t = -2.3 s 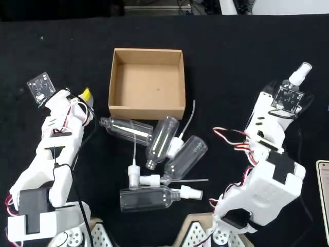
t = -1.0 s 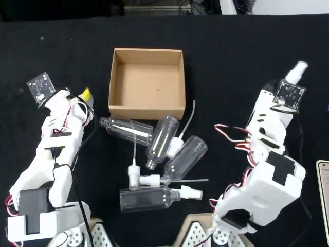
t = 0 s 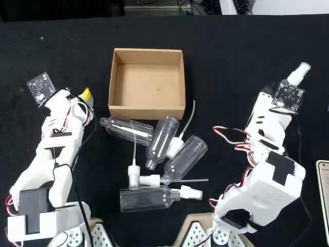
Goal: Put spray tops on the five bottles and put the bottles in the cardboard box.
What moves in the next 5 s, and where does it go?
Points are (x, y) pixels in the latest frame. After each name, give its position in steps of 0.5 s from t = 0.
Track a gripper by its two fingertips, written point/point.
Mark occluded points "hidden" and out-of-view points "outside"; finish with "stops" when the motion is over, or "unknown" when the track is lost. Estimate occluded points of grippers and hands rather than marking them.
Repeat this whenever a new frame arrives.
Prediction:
clear bottle with spray top: (285, 91) (272, 79) (189, 50) (175, 58) (176, 78) (178, 85) (178, 85) (178, 85) (178, 85) (177, 86) (173, 87)
cardboard box: (147, 84) (147, 84) (147, 84) (147, 84) (148, 85) (150, 86) (150, 86) (150, 86) (150, 87) (149, 90) (147, 91)
clear open bottle: (128, 130) (128, 130) (128, 130) (128, 130) (128, 130) (128, 130) (128, 130) (127, 130) (127, 133) (126, 137) (124, 138)
clear open bottle: (161, 142) (161, 142) (161, 142) (161, 142) (161, 142) (160, 144) (160, 144) (160, 144) (160, 145) (160, 147) (160, 148)
clear bottle with spray top: (155, 198) (155, 198) (155, 198) (155, 198) (155, 198) (155, 198) (155, 198) (155, 198) (155, 200) (155, 204) (156, 205)
white spray top with tube: (134, 168) (134, 168) (134, 168) (134, 168) (134, 168) (134, 168) (134, 168) (134, 168) (134, 171) (133, 176) (133, 177)
left gripper: (88, 89)/(84, 90) (88, 89)/(84, 90) (88, 89)/(84, 90) (88, 89)/(84, 90) (88, 89)/(84, 90) (89, 86)/(86, 87) (103, 77)/(95, 77) (123, 90)/(106, 89) (118, 103)/(105, 101) (116, 108)/(105, 106) (115, 108)/(105, 106)
right gripper: (275, 82)/(298, 94) (261, 70)/(284, 83) (176, 50)/(201, 54) (163, 56)/(187, 57) (164, 77)/(188, 77) (166, 85)/(190, 84) (166, 84)/(190, 84) (166, 84)/(190, 84) (166, 84)/(190, 84) (164, 85)/(188, 85) (160, 87)/(185, 85)

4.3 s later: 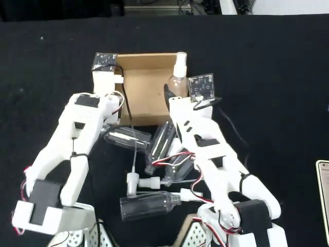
clear bottle with spray top: (178, 85) (175, 86) (171, 88) (168, 87) (169, 76) (169, 65) (168, 64) (167, 68) (168, 68) (169, 67) (170, 66)
cardboard box: (150, 90) (148, 91) (146, 92) (144, 93) stops
left gripper: (116, 108)/(105, 105) (115, 108)/(105, 106) (115, 108)/(105, 106) (114, 108)/(105, 106) (112, 109)/(105, 107) (109, 111)/(104, 110) stops
right gripper: (166, 84)/(190, 84) (162, 86)/(186, 85) (158, 88)/(183, 85) (155, 87)/(180, 84) (155, 76)/(180, 74) (156, 64)/(180, 62) (156, 60)/(181, 58) (155, 65)/(179, 61) (155, 65)/(180, 62) (157, 65)/(182, 61) (158, 64)/(186, 60)

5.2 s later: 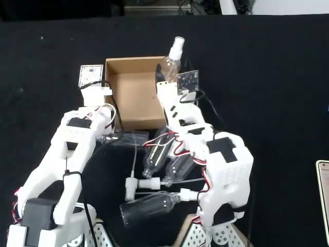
clear bottle with spray top: (171, 66) (171, 65) (171, 65) (170, 63) (168, 64) (166, 73) stops
right gripper: (158, 64)/(187, 60) (158, 66)/(186, 60) (158, 66)/(186, 60) (158, 68)/(186, 63) (156, 72)/(183, 67) (152, 73)/(178, 66) (155, 73)/(180, 67) (162, 77)/(181, 75) (166, 85)/(182, 83) (167, 95)/(180, 92) (166, 100)/(180, 96)

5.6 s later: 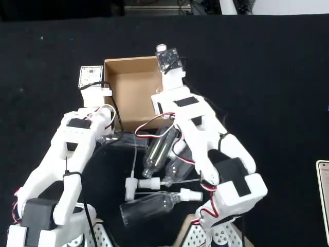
clear bottle with spray top: (165, 74) (165, 73) (165, 72) (164, 69) (165, 69) (166, 69) (164, 68) (164, 65) (163, 64) stops
right gripper: (164, 105)/(179, 101) (164, 103)/(179, 100) (168, 100)/(179, 98) (168, 96)/(179, 93) (169, 96)/(180, 94) (171, 96)/(180, 94) (171, 95)/(180, 93) (170, 93)/(179, 91) stops

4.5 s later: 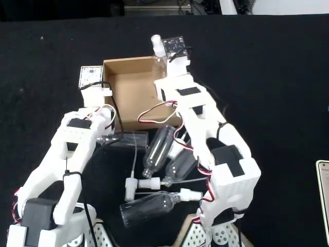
clear bottle with spray top: (162, 63) (162, 63) (162, 62) (162, 62) (162, 62) (162, 62) (161, 62) (158, 62) (155, 62) (157, 63) (159, 64)
right gripper: (169, 90)/(179, 88) (168, 91)/(179, 89) (163, 93)/(178, 89) (163, 92)/(178, 89) (164, 93)/(179, 90) (168, 98)/(181, 95) (176, 97)/(188, 94) (175, 101)/(188, 98) (174, 104)/(188, 102) (174, 106)/(187, 104) (174, 108)/(187, 105)

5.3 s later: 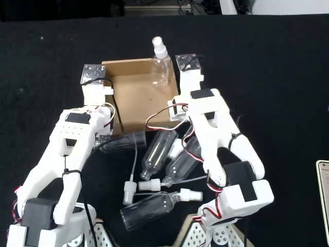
left gripper: (106, 114)/(102, 112) (106, 114)/(102, 112) (106, 114)/(101, 113) (109, 109)/(93, 108) (98, 101)/(83, 103) (101, 130)/(88, 134) (142, 203)/(140, 190) (162, 228)/(155, 209) (161, 225)/(153, 205) (161, 223)/(153, 203) (160, 221)/(153, 201)
right gripper: (174, 109)/(186, 107) (175, 113)/(187, 110) (174, 116)/(186, 113) (173, 116)/(185, 114) (175, 111)/(187, 109) (202, 110)/(214, 109) (256, 124)/(268, 127) (279, 135)/(289, 140) stops

